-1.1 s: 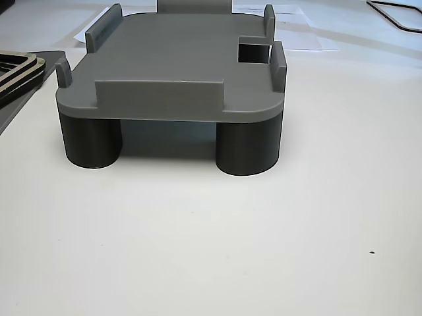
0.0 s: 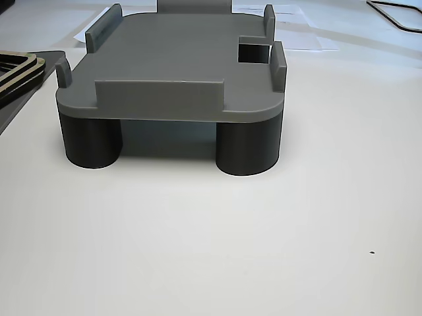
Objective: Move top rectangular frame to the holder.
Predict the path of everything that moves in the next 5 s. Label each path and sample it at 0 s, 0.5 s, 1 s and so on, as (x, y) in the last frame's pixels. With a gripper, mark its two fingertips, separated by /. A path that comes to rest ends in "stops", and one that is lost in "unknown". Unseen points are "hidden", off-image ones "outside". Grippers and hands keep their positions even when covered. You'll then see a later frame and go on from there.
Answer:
rectangular frame with tan backing: (13, 67) (13, 67) (13, 67) (13, 67) (13, 67) (13, 67) (13, 67) (13, 67) (13, 67) (13, 63) (13, 47)

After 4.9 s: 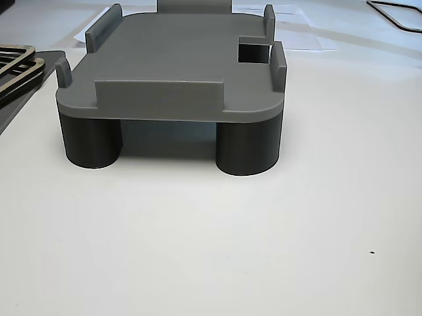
rectangular frame with tan backing: (13, 57) (16, 7) (102, 5) (172, 5) (175, 12) (179, 18) (180, 25) (179, 31) (178, 37) (178, 43) (178, 48)
black gripper: outside outside outside (114, 13)/(127, 11) (98, 28)/(111, 27) (83, 42)/(95, 42) (76, 50)/(89, 51) (75, 55)/(88, 54) (74, 59)/(87, 57) outside outside

